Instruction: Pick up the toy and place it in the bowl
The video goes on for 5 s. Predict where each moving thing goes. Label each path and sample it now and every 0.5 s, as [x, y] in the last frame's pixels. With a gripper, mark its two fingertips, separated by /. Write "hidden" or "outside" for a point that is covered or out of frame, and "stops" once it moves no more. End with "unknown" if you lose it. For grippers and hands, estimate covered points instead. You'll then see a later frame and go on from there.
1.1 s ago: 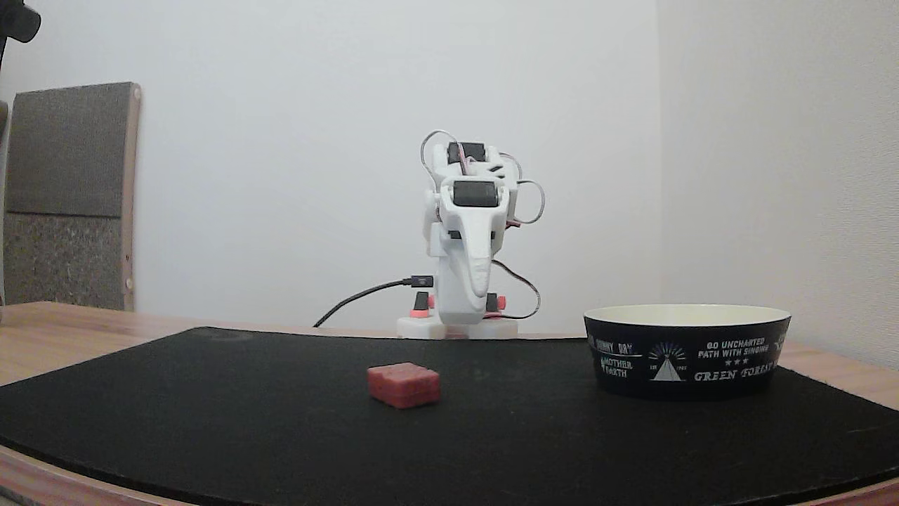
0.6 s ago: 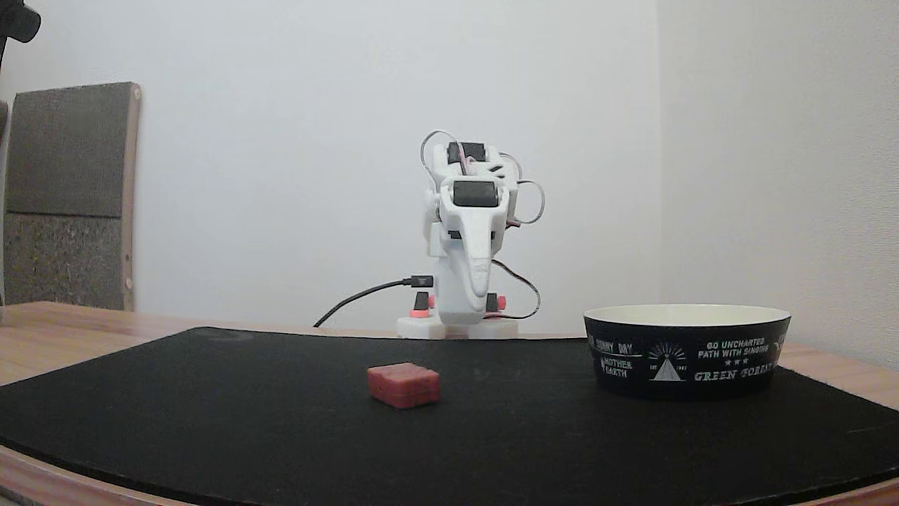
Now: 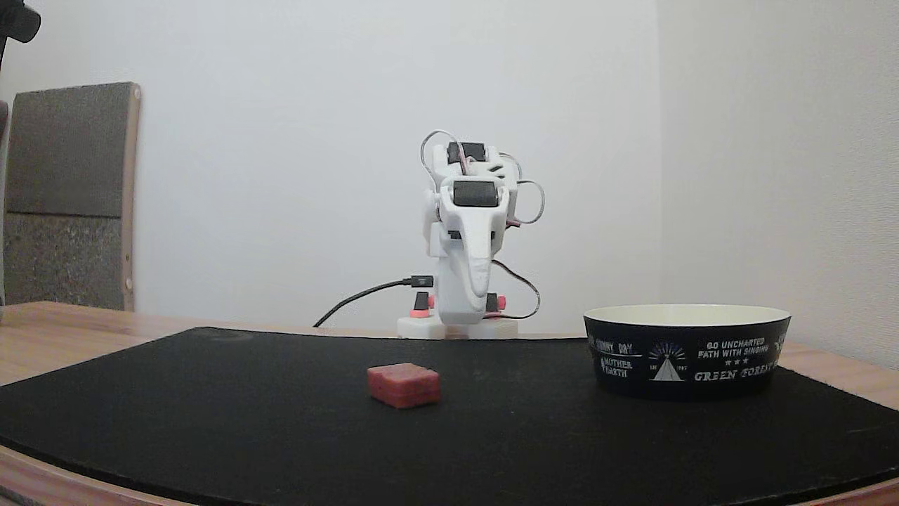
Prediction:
red toy block: [403, 385] [403, 385] [403, 385] [403, 385] [403, 385] [412, 387] [418, 387] [459, 360] [566, 300] [652, 252] hidden
white robot gripper: [480, 295]/[475, 311] [482, 282]/[475, 311] [476, 220]/[461, 301] [411, 203]/[384, 265] [360, 296]/[329, 318] [396, 369]/[363, 370] [430, 401]/[402, 390] [468, 376]/[442, 368] [586, 303]/[545, 316] [659, 249]/[612, 277] [555, 272]/[532, 293]

